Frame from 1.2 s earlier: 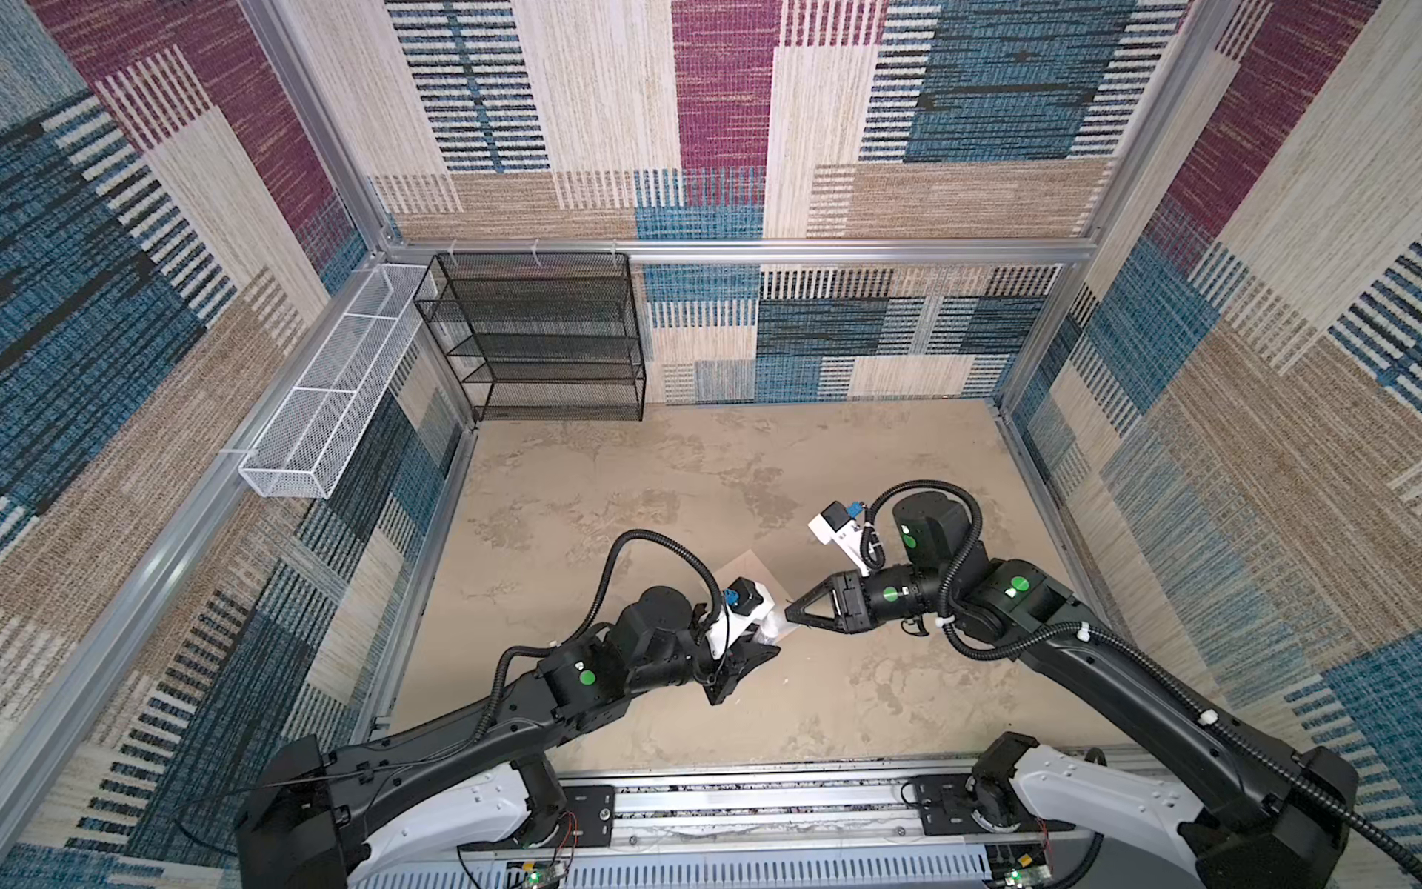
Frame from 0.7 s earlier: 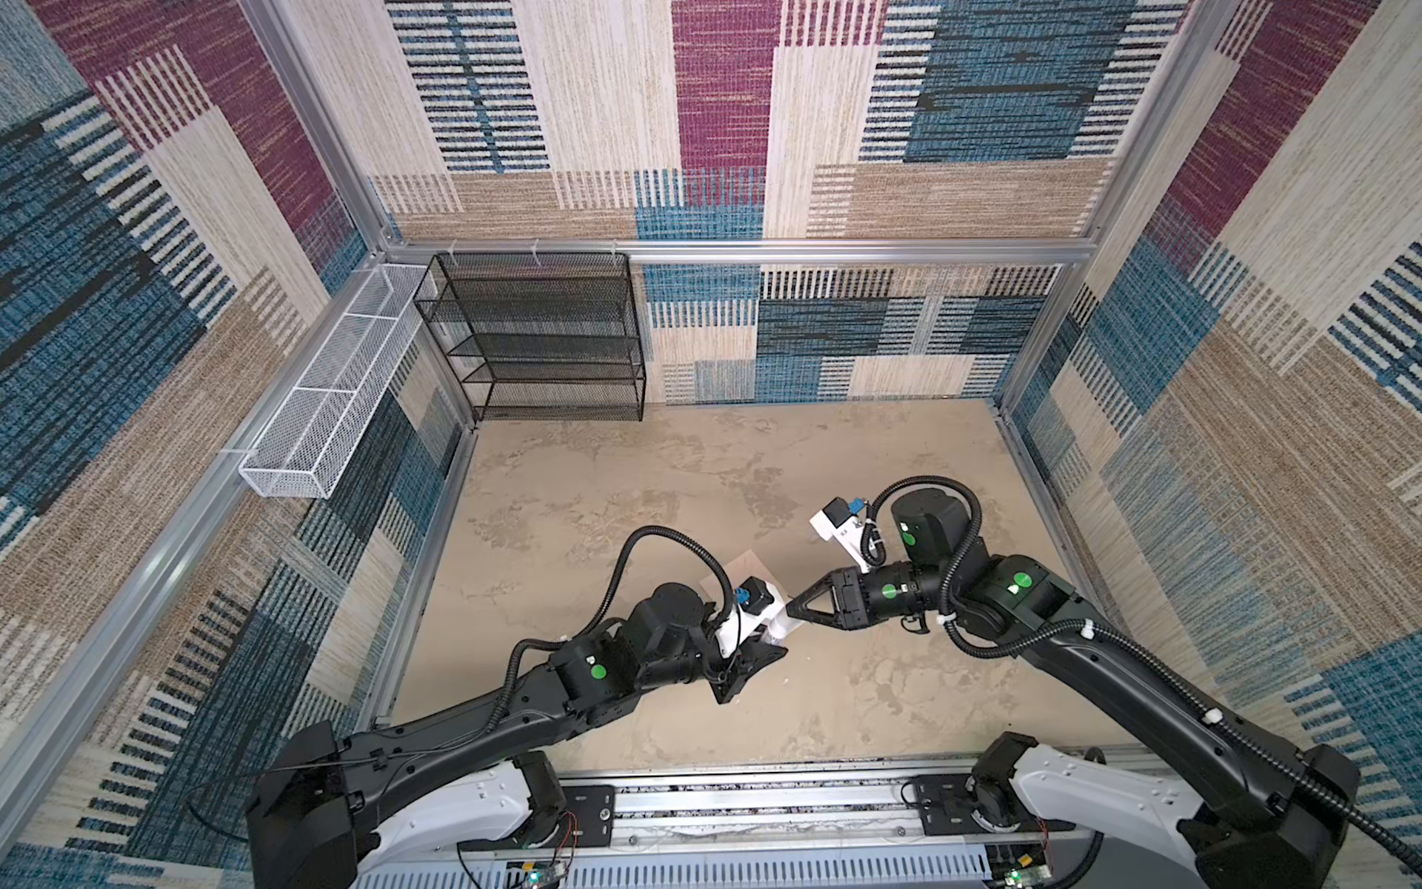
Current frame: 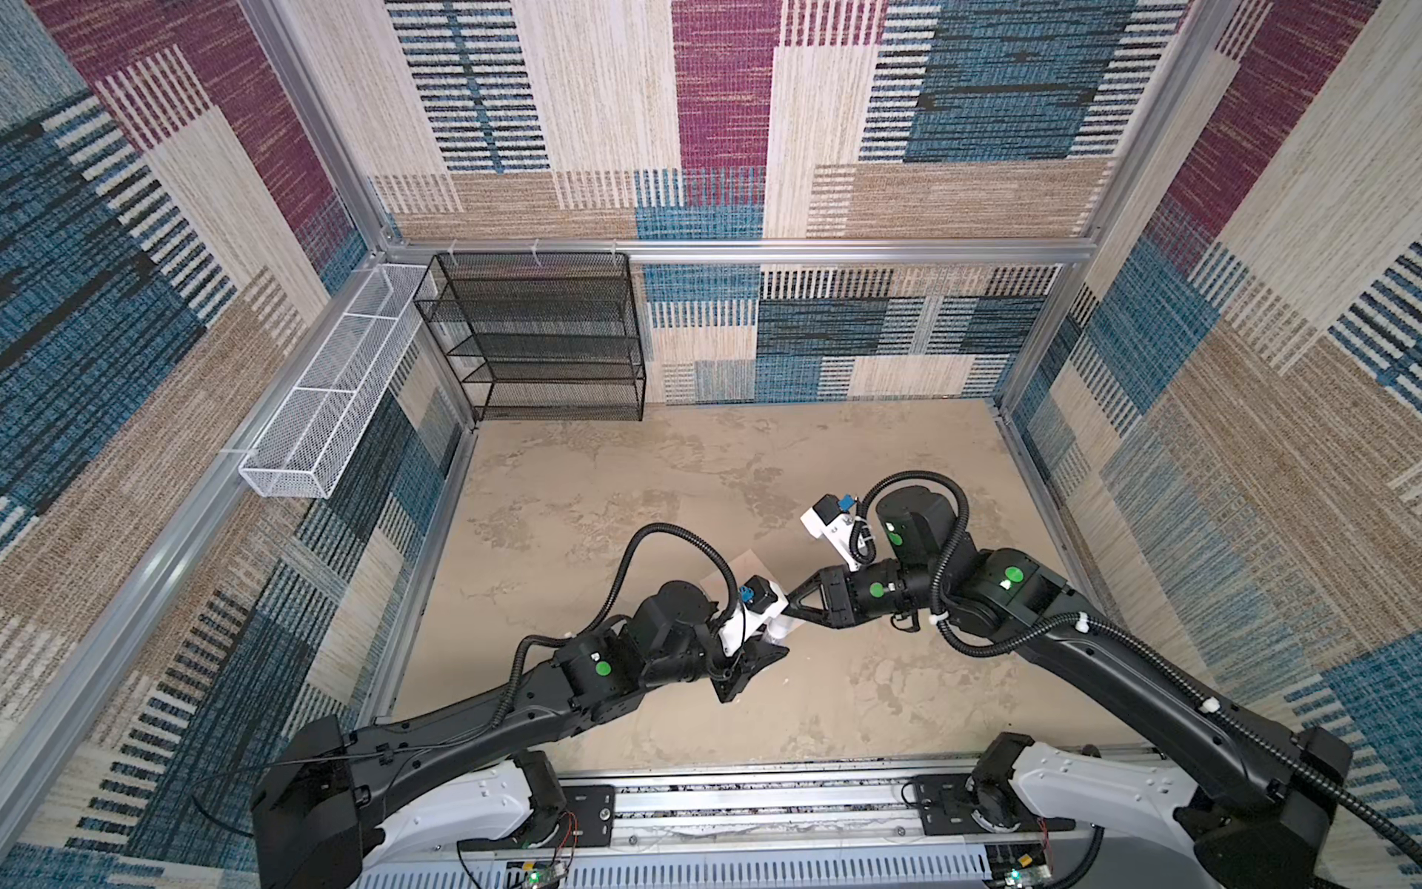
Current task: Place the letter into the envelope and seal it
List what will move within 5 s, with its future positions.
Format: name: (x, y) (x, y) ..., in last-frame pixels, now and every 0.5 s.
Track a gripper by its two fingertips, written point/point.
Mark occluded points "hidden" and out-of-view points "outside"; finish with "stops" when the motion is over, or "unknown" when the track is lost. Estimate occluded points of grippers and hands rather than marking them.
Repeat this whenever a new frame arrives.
white glue stick: (778, 629) (773, 629) (764, 627) (746, 627) (730, 626) (725, 620) (721, 613) (710, 610) (662, 616) hidden (660, 627)
robot's left gripper: (779, 637)/(786, 650) (774, 638)/(781, 651) (770, 629)/(778, 641) (754, 624)/(762, 636) (737, 631)/(745, 642) (744, 622)/(752, 633) (744, 619)/(752, 631) (723, 611)/(733, 620) (664, 611)/(676, 614) (655, 629)/(667, 630) (651, 627)/(676, 629)
robot's right gripper: (779, 609)/(787, 608) (773, 613)/(782, 611) (766, 610)/(776, 606) (747, 613)/(757, 607) (734, 617)/(745, 611) (736, 609)/(754, 601) (750, 579)/(780, 567) (783, 594)/(815, 582) (796, 615)/(829, 603) stops

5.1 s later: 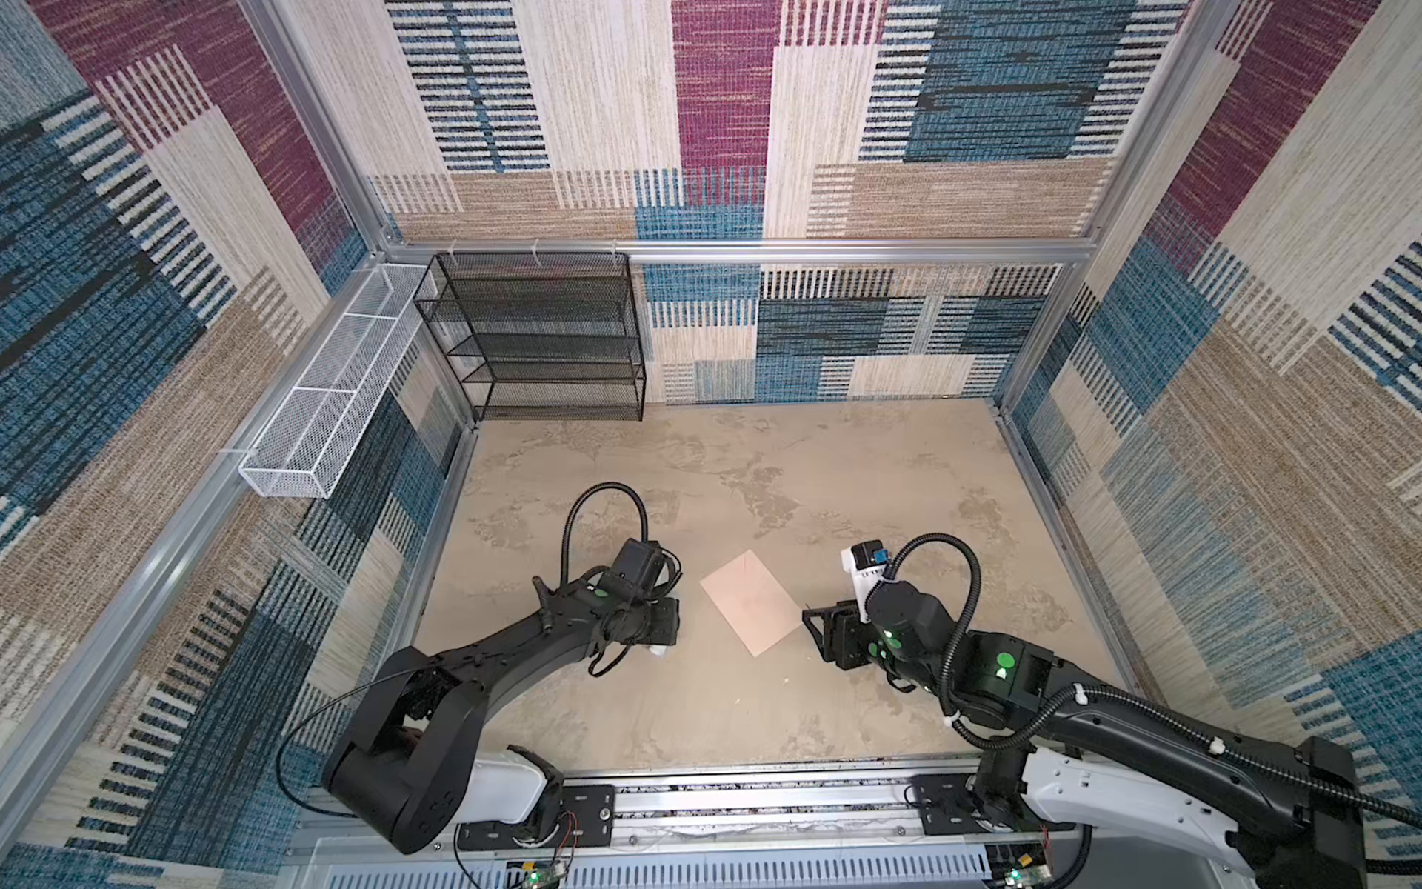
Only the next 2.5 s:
robot's left gripper: (649, 623)/(677, 624) (634, 566)/(671, 568) (547, 548)/(590, 542) (518, 554)/(560, 543) (524, 554)/(561, 547) (525, 539)/(579, 531)
robot's right gripper: (805, 615)/(838, 608) (837, 559)/(876, 554) (924, 517)/(972, 523) (930, 528)/(974, 532) (925, 516)/(982, 521) (924, 515)/(981, 520)

